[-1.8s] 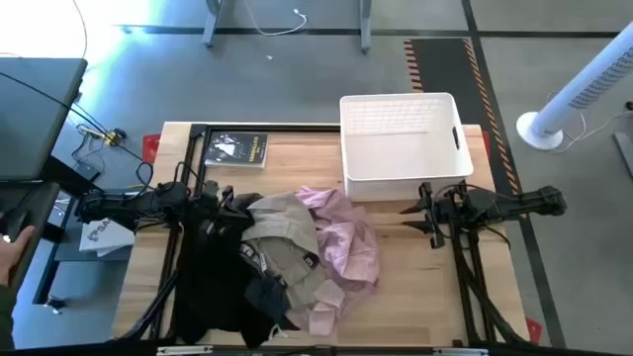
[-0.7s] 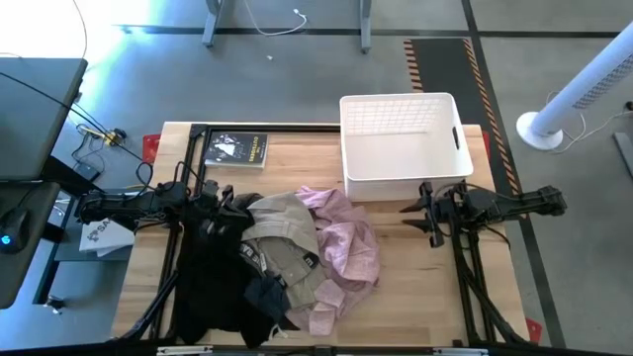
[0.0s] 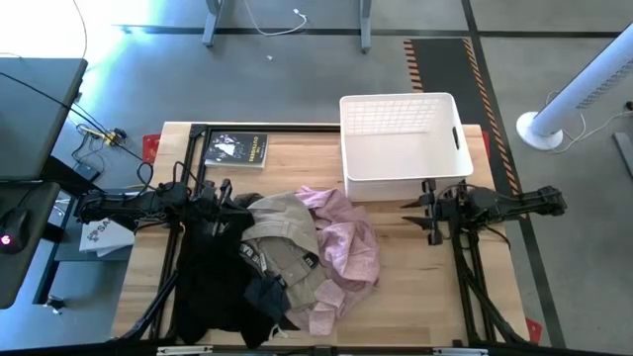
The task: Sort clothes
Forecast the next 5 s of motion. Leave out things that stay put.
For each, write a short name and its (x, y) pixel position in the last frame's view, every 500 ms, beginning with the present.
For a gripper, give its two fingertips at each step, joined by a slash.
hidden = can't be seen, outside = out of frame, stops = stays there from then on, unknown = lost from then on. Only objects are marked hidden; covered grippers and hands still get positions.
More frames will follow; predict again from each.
beige garment: (284, 248) (284, 248) (284, 248) (284, 248) (284, 248) (284, 249) (285, 250) (291, 240) (323, 189) (355, 138) (388, 109)
robot's left gripper: (250, 212)/(250, 213) (249, 195)/(249, 195) (242, 185)/(242, 185) (242, 184)/(242, 184) (242, 183)/(242, 183) (242, 183)/(242, 183) (242, 183)/(242, 183) (223, 163)/(223, 164) stops
robot's right gripper: (403, 216)/(402, 207) (419, 199)/(418, 190) (444, 197)/(440, 188) (375, 226)/(371, 216) (311, 236)/(309, 217) (276, 242)/(275, 221) (287, 245)/(288, 234) (286, 229)/(286, 229) (295, 198)/(295, 197) (349, 126)/(350, 126) (448, 62)/(449, 62)

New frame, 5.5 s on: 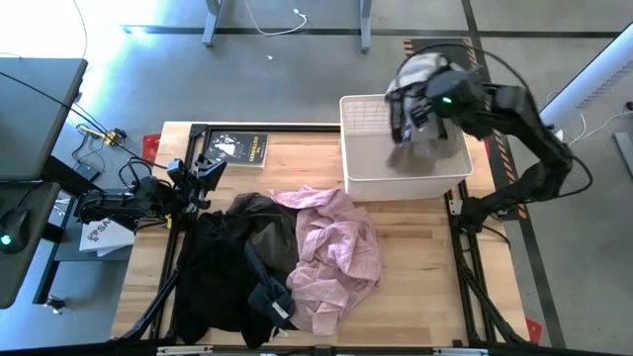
beige garment: (423, 116) (387, 144) (385, 149) stops
navy garment with white label: (270, 294) (270, 294) (270, 294) (270, 294) (270, 294) (270, 294) (270, 294) (270, 294) (271, 294) (269, 290) (282, 250)
robot's right gripper: (428, 88)/(429, 88) (389, 122)/(389, 121) (384, 142)/(384, 142) (390, 155)/(392, 153) (393, 121)/(401, 113) (343, 144)/(349, 132) (307, 261)/(302, 247) (284, 297)/(278, 284) (283, 305)/(277, 294) (277, 293)/(276, 292) (291, 242)/(291, 242)

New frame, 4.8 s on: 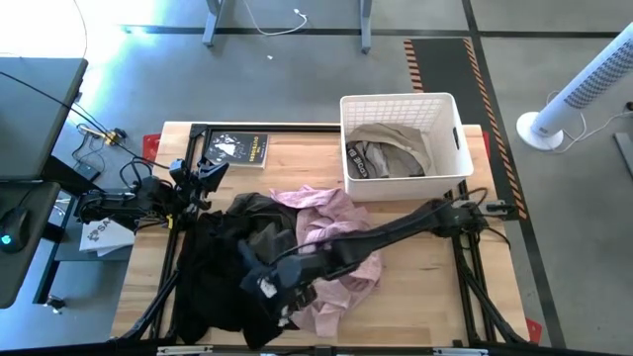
navy garment with white label: (264, 284) (308, 198) (362, 137) (382, 132) (379, 147) (380, 151) stops
robot's left gripper: (228, 165)/(228, 165) (228, 165)/(228, 165) (228, 165)/(228, 165) (229, 165)/(229, 165) (229, 164)/(229, 165) (229, 164)/(229, 165) (229, 164)/(229, 165) (229, 164)/(229, 164) (229, 164)/(229, 164) (229, 168)/(229, 168) (243, 187)/(243, 187)
robot's right gripper: (276, 269)/(275, 269) (320, 189)/(320, 189) (388, 117)/(388, 117) (397, 120)/(397, 120) (382, 138)/(383, 138) (379, 152)/(379, 152) (376, 153)/(380, 149) (348, 153)/(352, 147) (325, 181)/(327, 172) (313, 239)/(311, 227) (305, 275)/(302, 265)

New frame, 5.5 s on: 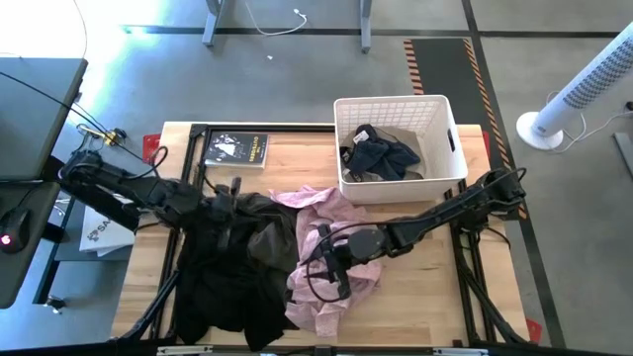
small black garment: (240, 303) (240, 303) (240, 303) (241, 302) (242, 299) (244, 298) (244, 297) (245, 294) (247, 286) (255, 263) (267, 246)
dark grey garment: (269, 240) (269, 241) (270, 241) (271, 242) (282, 247) (308, 253) stops
pink shirt: (332, 255) (332, 255) (332, 255) (333, 255) (342, 251) (365, 242) stops
robot's left gripper: (265, 220)/(265, 220) (252, 253)/(251, 254) (246, 246)/(246, 246) (213, 251)/(213, 251) (209, 236)/(209, 236) (234, 252)/(234, 252) (241, 319)/(241, 321) (245, 307)/(244, 318) (250, 288)/(250, 289) (235, 216)/(235, 216) (240, 214)/(240, 214)
robot's right gripper: (304, 277)/(301, 266) (305, 277)/(302, 266) (305, 263)/(305, 254) (284, 265)/(284, 256) (305, 253)/(305, 252) (326, 234)/(326, 234) (324, 231)/(324, 230) (320, 232)/(320, 231) (320, 233)/(320, 232) (320, 232)/(320, 232) (315, 230)/(316, 222)

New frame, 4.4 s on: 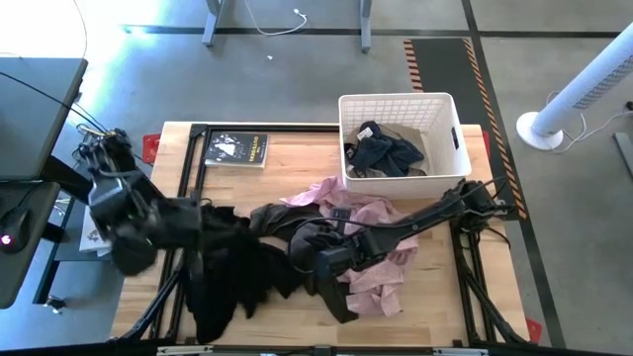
small black garment: (253, 267) (263, 245) (281, 248) (281, 248) (294, 235) (357, 171) (405, 124) (394, 141) (389, 149) stops
robot's left gripper: (240, 229)/(240, 229) (235, 211)/(235, 211) (260, 221)/(260, 221) (279, 223)/(279, 223) (258, 201)/(262, 208) (252, 197)/(259, 203) (258, 199)/(265, 205) stops
robot's right gripper: (320, 234)/(320, 234) (319, 229)/(320, 224) (275, 261)/(273, 238) (264, 245)/(264, 243) (299, 234)/(299, 234) (380, 117)/(380, 117) (409, 89)/(409, 89) (399, 141)/(399, 141) (404, 157)/(405, 156) (403, 129)/(410, 125) (377, 154)/(383, 150)

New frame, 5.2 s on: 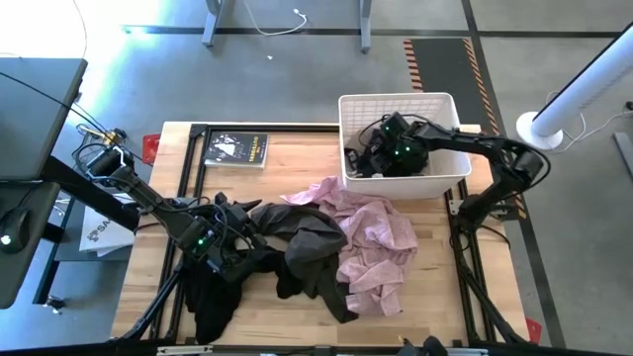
large black garment: (226, 275) (226, 275) (226, 275) (227, 274) (232, 268) (237, 262) (261, 249) (281, 245) (281, 252) (297, 234) (318, 209)
robot's left gripper: (262, 200)/(268, 206) (262, 200)/(269, 207) (269, 234)/(270, 243) (231, 246)/(234, 254) (226, 253)/(232, 260) (240, 233)/(240, 234) (261, 209)/(261, 209) (307, 220)/(307, 221) (315, 228)/(315, 229) (272, 207)/(276, 217) (255, 195)/(261, 202)
robot's right gripper: (380, 162)/(385, 158) (391, 139)/(398, 134) (374, 156)/(377, 147) (363, 194)/(364, 184) (362, 195)/(364, 185) (348, 229)/(347, 218) (317, 238)/(316, 224) (294, 243)/(292, 213) (281, 250)/(279, 243) (288, 238)/(288, 236) (360, 130)/(361, 128)

